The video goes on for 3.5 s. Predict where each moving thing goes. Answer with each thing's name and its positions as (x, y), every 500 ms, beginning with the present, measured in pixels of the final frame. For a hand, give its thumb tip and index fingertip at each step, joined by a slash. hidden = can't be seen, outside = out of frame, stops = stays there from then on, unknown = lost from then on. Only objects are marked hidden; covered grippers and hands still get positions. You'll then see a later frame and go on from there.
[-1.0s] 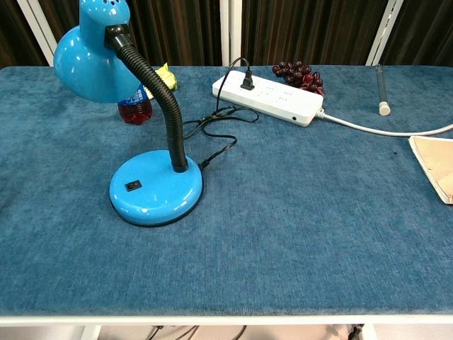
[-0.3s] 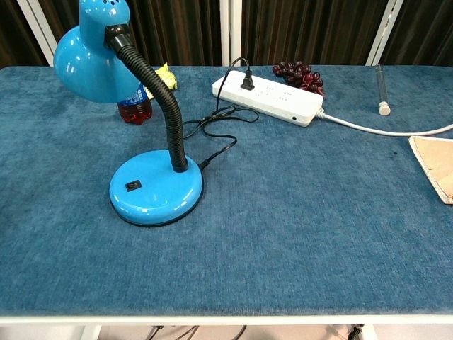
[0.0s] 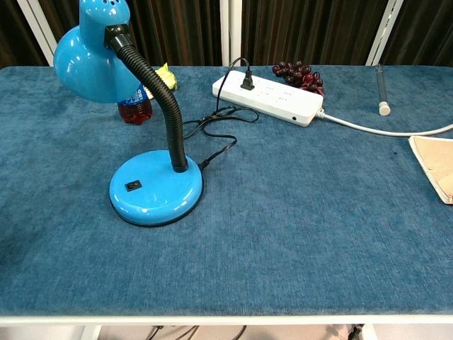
robot hand: outside (64, 208)/(116, 147) (89, 217)/(136, 167) (88, 226)/(134, 183) (87, 225)/(131, 188) (88, 225)/(132, 188) (66, 197)/(102, 155) (33, 159)/(66, 104)

